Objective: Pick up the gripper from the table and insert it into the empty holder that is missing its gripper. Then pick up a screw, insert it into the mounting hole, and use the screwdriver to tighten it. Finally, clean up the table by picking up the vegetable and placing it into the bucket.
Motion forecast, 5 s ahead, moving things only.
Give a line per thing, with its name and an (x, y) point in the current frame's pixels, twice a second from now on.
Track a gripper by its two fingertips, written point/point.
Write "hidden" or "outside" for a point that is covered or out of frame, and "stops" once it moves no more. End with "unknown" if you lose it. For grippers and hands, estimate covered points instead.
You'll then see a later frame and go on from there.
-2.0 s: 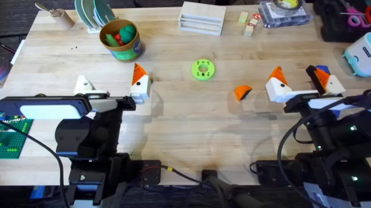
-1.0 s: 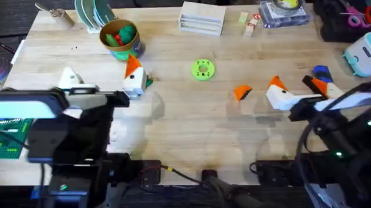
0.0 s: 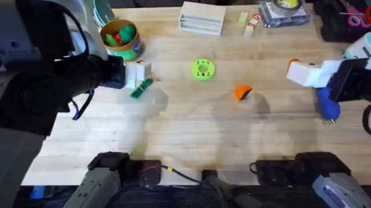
left gripper: (87, 60)/(141, 61) (100, 69)/(149, 73) (102, 70)/(152, 75) (83, 58)/(145, 66) (53, 37)/(138, 45) (52, 28)/(141, 41) (61, 18)/(148, 35) (81, 32)/(158, 49) (107, 59)/(169, 74) (121, 68)/(173, 83) (121, 68)/(174, 83)

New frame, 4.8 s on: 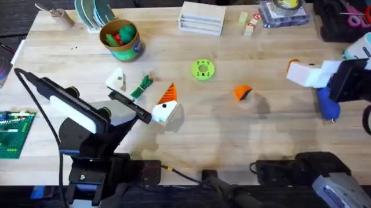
orange gripper finger piece: (243, 92) (243, 92) (243, 92) (243, 92) (243, 92) (243, 92) (243, 92) (243, 92) (243, 90) (261, 77) (292, 68)
left gripper: (121, 68)/(173, 83) (122, 68)/(174, 84) (142, 75)/(186, 103) (156, 81)/(195, 118) (158, 83)/(196, 121) (160, 84)/(197, 124) stops
right gripper: (292, 60)/(313, 64) (292, 60)/(313, 64) (292, 60)/(313, 64) (283, 67)/(304, 71) (267, 80)/(289, 82) (252, 89)/(273, 90) (242, 92)/(261, 92) (237, 96)/(251, 96) (243, 91)/(248, 93) (262, 77)/(266, 81) (295, 69)/(299, 74)

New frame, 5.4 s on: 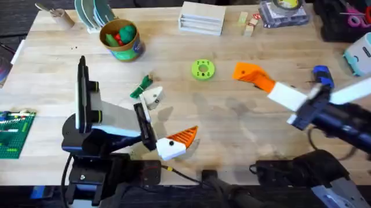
orange gripper finger piece: (248, 72) (223, 87) (203, 95) (190, 97) (177, 100) (170, 99) (166, 96) (161, 94) stops
left gripper: (162, 87)/(198, 126) (162, 87)/(198, 126) (162, 87)/(198, 126) (161, 87)/(197, 126) (161, 87)/(197, 125) (159, 86)/(196, 123) (159, 85)/(196, 121) (157, 84)/(195, 119) (153, 82)/(193, 114) (153, 82)/(192, 113) (156, 83)/(194, 117)
right gripper: (250, 75)/(252, 80) (227, 88)/(227, 95) (208, 94)/(208, 103) (195, 95)/(196, 104) (182, 96)/(184, 104) (175, 95)/(178, 103) (171, 92)/(174, 100) (164, 89)/(167, 98) (158, 86)/(161, 95) (157, 85)/(160, 95) (159, 87)/(163, 96)

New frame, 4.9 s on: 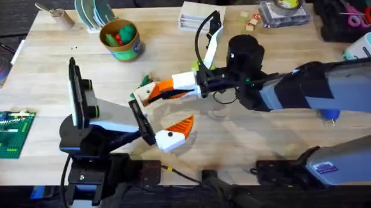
orange gripper finger piece: (158, 94) (162, 97) stops
left gripper: (155, 83)/(193, 115) (160, 86)/(196, 123) (162, 87)/(197, 126) (169, 90)/(197, 126) (178, 94)/(197, 126) (182, 95)/(197, 126) stops
right gripper: (158, 86)/(162, 95) (163, 90)/(167, 99) (162, 90)/(168, 99) (180, 60)/(185, 72) (204, 23)/(207, 39) (233, 0)/(238, 3) (234, 1)/(247, 6) (221, 25)/(237, 27) (208, 52)/(222, 53) (204, 62)/(216, 62) (200, 72)/(210, 70)

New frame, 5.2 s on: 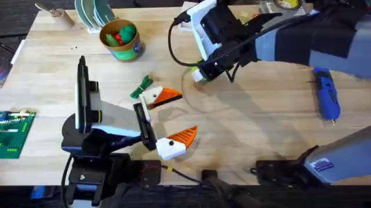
right gripper: (198, 76)/(208, 74) (199, 76)/(207, 73) (199, 76)/(207, 73) (201, 76)/(206, 73) (202, 75)/(205, 74) (201, 68)/(203, 67) (195, 60)/(197, 58) (172, 60)/(174, 59) (156, 85)/(158, 84) (153, 93)/(155, 92) (153, 95)/(155, 94)

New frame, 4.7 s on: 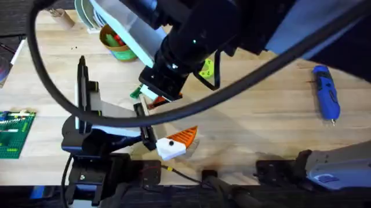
orange gripper finger piece: (165, 98) (165, 98) (165, 98) (167, 100) (170, 106) (173, 112) stops
small black screw: hidden hidden hidden (156, 98) (158, 105) (160, 111) stops
left gripper: (182, 95)/(197, 126) (182, 95)/(197, 126) (182, 96)/(197, 126) (184, 98)/(196, 124) (187, 104)/(193, 117) (190, 109)/(190, 111) stops
right gripper: (153, 94)/(155, 92) (153, 96)/(155, 95) (147, 85)/(153, 83) (142, 76)/(152, 72) outside outside (310, 1)/(357, 7) outside (319, 75)/(357, 83) (311, 81)/(342, 83) (303, 86)/(335, 85)

